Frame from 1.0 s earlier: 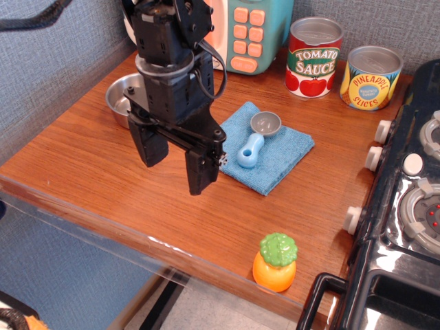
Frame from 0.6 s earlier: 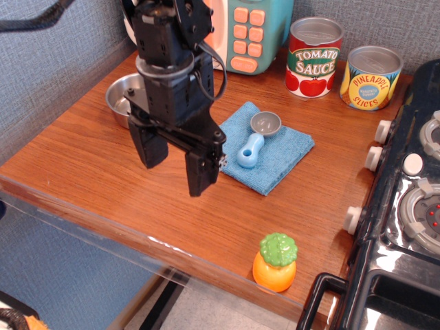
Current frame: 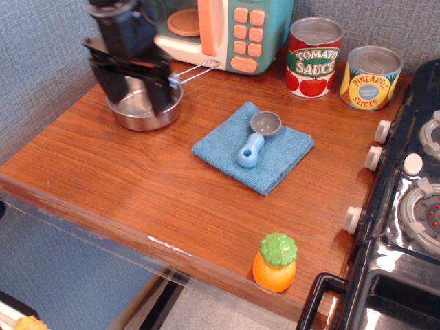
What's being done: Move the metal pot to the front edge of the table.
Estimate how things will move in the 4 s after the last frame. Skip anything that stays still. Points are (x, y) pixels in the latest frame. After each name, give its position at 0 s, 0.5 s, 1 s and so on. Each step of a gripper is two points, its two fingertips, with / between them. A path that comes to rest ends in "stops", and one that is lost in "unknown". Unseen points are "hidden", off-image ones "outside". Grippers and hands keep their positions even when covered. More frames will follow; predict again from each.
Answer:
metal pot with wire handle: (145, 101) (145, 101) (145, 102) (136, 106) (124, 131) (114, 161) (107, 179) (111, 179) (112, 179)
black robot gripper: (118, 100)/(159, 112) (124, 96)/(158, 108) (143, 111)/(169, 126) (154, 122)/(167, 131) (152, 145)/(163, 151) (147, 172)/(161, 176) (145, 189)/(159, 192) (134, 180)/(174, 184) (129, 155)/(181, 170)

